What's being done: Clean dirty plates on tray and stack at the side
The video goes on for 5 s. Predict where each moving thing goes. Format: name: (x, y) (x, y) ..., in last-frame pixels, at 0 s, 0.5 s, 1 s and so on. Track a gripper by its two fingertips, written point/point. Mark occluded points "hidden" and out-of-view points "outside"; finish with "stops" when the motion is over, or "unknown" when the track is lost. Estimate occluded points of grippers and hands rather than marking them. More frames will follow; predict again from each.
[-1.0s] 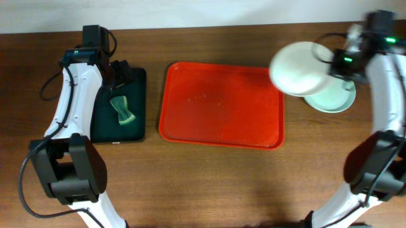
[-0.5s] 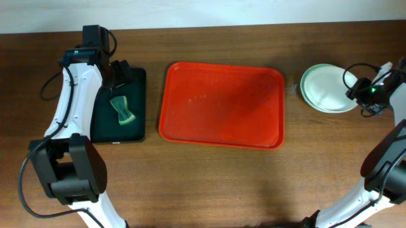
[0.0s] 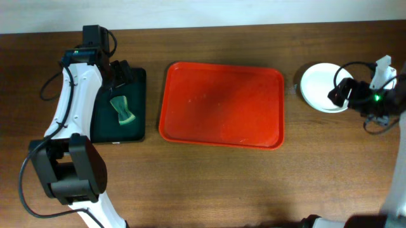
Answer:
robot's left gripper: (101, 92)/(128, 78) (101, 92)/(128, 79) (101, 92)/(128, 79) (101, 92)/(128, 78) (101, 92)/(128, 79) (101, 92)/(128, 79) (101, 92)/(128, 79) (87, 104)/(118, 88) (105, 143)/(140, 143) (104, 139)/(140, 141) (101, 146)/(135, 143)
robot's right gripper: (328, 95)/(357, 107) (328, 148)/(369, 155) (278, 156)/(310, 144) (268, 158)/(299, 138) (275, 141)/(309, 130) (283, 140)/(316, 134) stops

